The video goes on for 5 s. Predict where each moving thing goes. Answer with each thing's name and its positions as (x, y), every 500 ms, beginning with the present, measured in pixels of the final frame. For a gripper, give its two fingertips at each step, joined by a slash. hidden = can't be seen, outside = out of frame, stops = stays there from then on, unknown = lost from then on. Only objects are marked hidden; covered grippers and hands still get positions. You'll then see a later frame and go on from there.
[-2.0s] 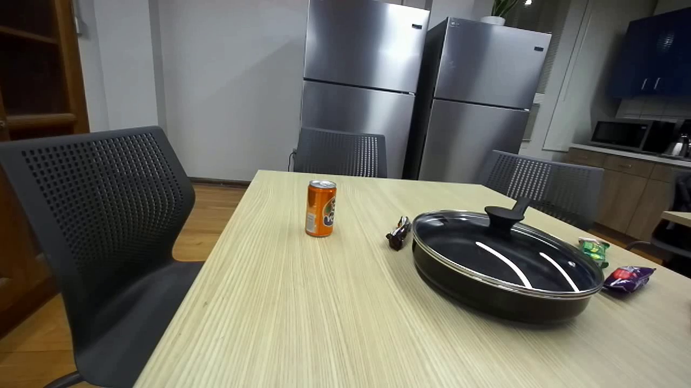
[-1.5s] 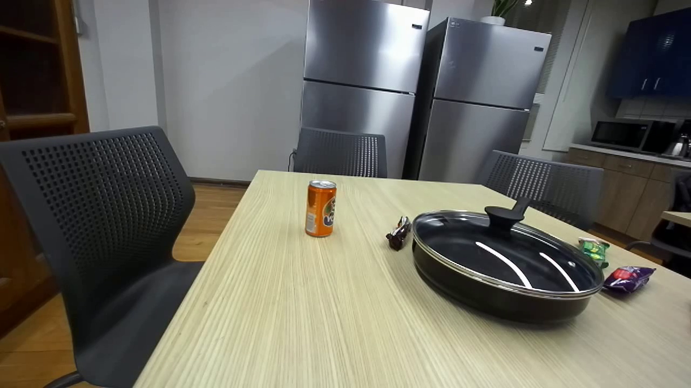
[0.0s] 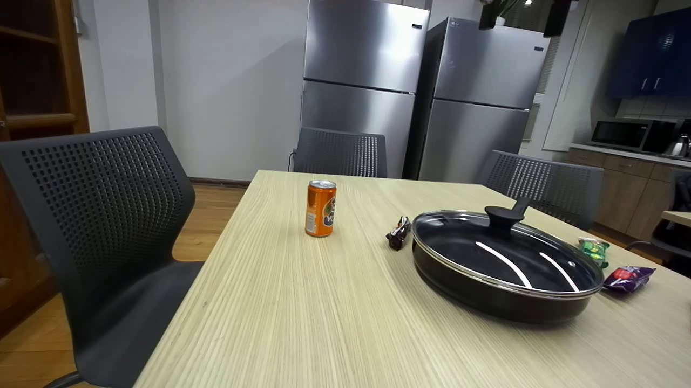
gripper: (547, 36)/(489, 29) (539, 82)/(480, 78) (549, 118)/(487, 114) (564, 148)/(500, 144) (557, 179)/(494, 171) (550, 200)/(489, 192) (540, 209)/(481, 201) (537, 218)/(479, 211) (536, 222)/(479, 215) (530, 221)/(480, 215) (522, 223)/(484, 218)

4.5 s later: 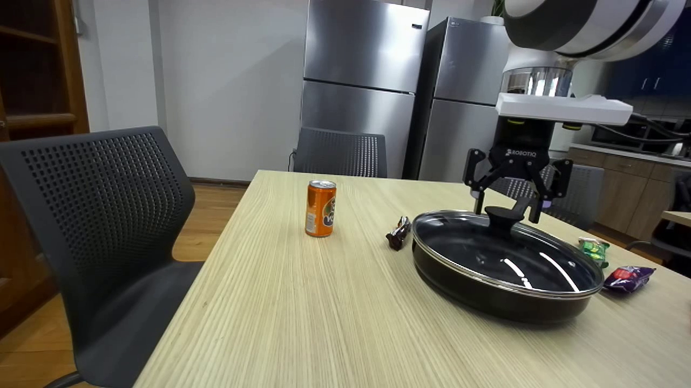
glass lid with black knob: (507, 252) (507, 252) (499, 244) (488, 234) (478, 224) (438, 234) (393, 247) (326, 266) (301, 289) (297, 301) (295, 311)
gripper: (531, 221)/(479, 214) (522, 223)/(484, 218) (521, 212)/(483, 207) (517, 189)/(477, 184) (494, 182)/(451, 179) (462, 184)/(413, 184) (415, 187)/(363, 189) (359, 205)/(307, 207) (333, 231)/(283, 235) (324, 245)/(275, 249) (326, 255)/(277, 260)

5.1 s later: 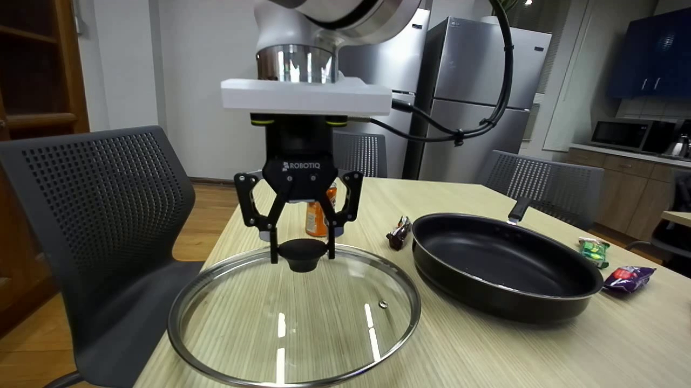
gripper: (327, 257)/(278, 262) (323, 265)/(274, 269) (322, 268)/(275, 269) (329, 247)/(260, 247) (332, 192)/(262, 186) (380, 145)/(315, 135) (442, 131)/(381, 115) (513, 137)/(452, 117) (573, 143)/(512, 123) (620, 152)/(555, 132) (645, 161)/(576, 141)

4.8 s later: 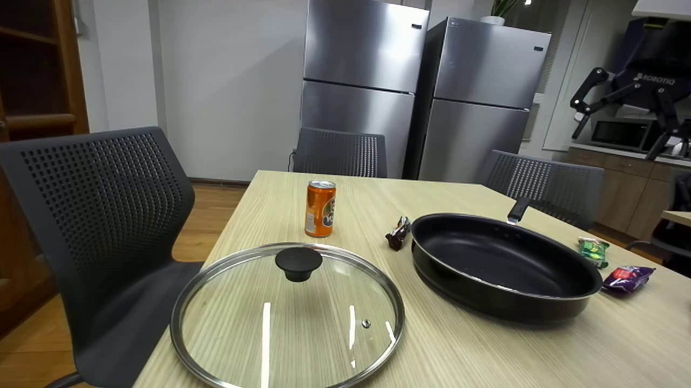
gripper: (645, 160)/(577, 140) (644, 161)/(576, 141) (644, 161)/(576, 141) (644, 165)/(576, 145) (662, 176)/(593, 156) (690, 196)/(619, 173) outside/(631, 186) (677, 224)/(615, 202) (658, 240)/(601, 219) (641, 247)/(588, 227) (627, 255)/(577, 235)

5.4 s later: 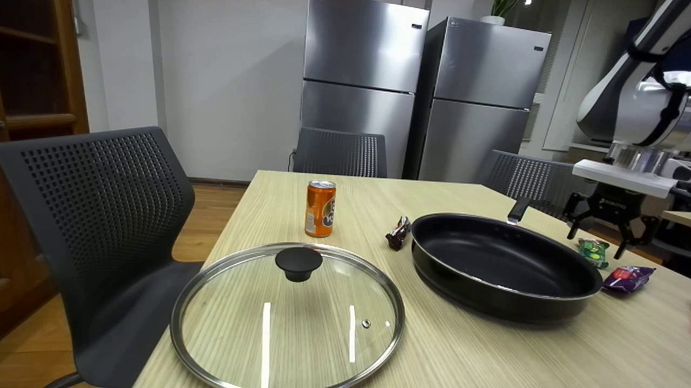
green snack packet: (593, 252) (590, 252) (588, 251) (586, 240) (587, 219) (579, 202) (563, 197) (547, 202) (531, 208) (516, 214) (505, 224)
gripper: (617, 258)/(572, 240) (600, 255)/(581, 248) (601, 256)/(583, 248) (599, 246)/(580, 238) (600, 224)/(582, 216) (593, 205)/(574, 197) (576, 201)/(556, 193) (554, 205)/(534, 196) (539, 214)/(518, 206) (524, 217)/(503, 209) (513, 225)/(492, 218)

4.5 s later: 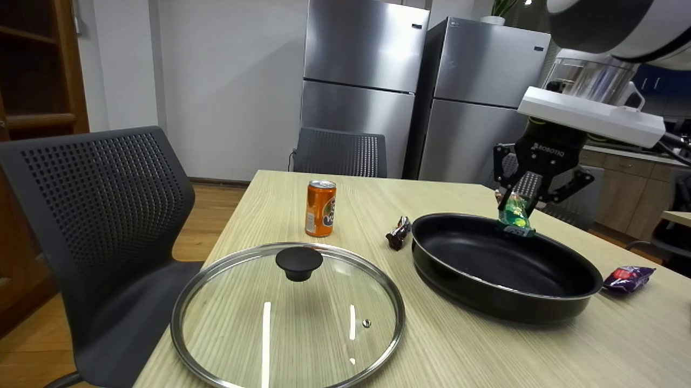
green snack packet: (515, 214) (504, 225) (493, 232) (483, 239) (482, 261) stops
gripper: (523, 217)/(502, 209) (512, 226)/(491, 219) (500, 237)/(479, 230) (491, 243)/(470, 236) (501, 246)/(458, 231) (505, 231)/(452, 213) (491, 219)/(438, 201) (468, 206)/(417, 189) (454, 196)/(404, 181) (443, 194)/(396, 182) (443, 195)/(396, 183)

